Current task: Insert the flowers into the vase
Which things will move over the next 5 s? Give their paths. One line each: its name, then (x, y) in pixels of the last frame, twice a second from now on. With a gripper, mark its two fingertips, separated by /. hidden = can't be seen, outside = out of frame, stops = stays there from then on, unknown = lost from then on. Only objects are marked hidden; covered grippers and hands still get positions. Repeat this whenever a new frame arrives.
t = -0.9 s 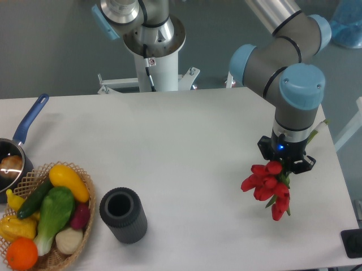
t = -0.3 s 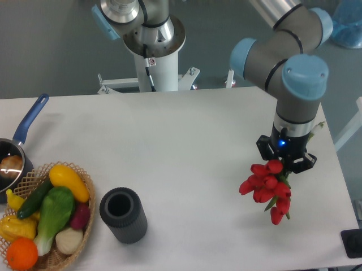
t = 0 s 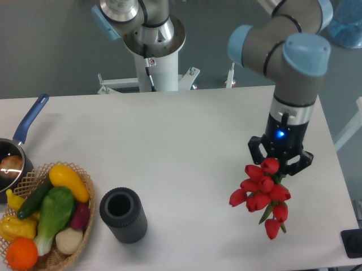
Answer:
red tulip bouquet: (265, 191) (201, 194) (131, 160) (116, 123) (117, 121) (115, 125) (118, 139) (117, 151) (114, 162) (114, 173) (117, 183)
gripper: (273, 181)/(273, 181) (221, 190)/(221, 190) (131, 171)/(131, 171) (120, 126)/(119, 125) (128, 140)/(127, 139) (118, 134)/(117, 134) (120, 151)/(120, 151) (117, 160)/(117, 160) (113, 166)/(113, 166) (116, 178)/(116, 178) (116, 187)/(116, 187)

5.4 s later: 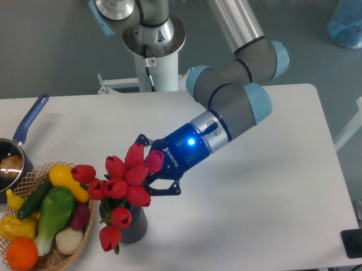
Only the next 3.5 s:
red tulip bouquet: (119, 193) (119, 202) (118, 205) (115, 208) stops
gripper: (119, 193)/(119, 193) (121, 204)/(121, 204) (121, 204)/(121, 204) (117, 208)/(117, 208) (119, 209)/(114, 201) (135, 216)/(115, 184) (163, 213)/(140, 183) (198, 214)/(170, 187)

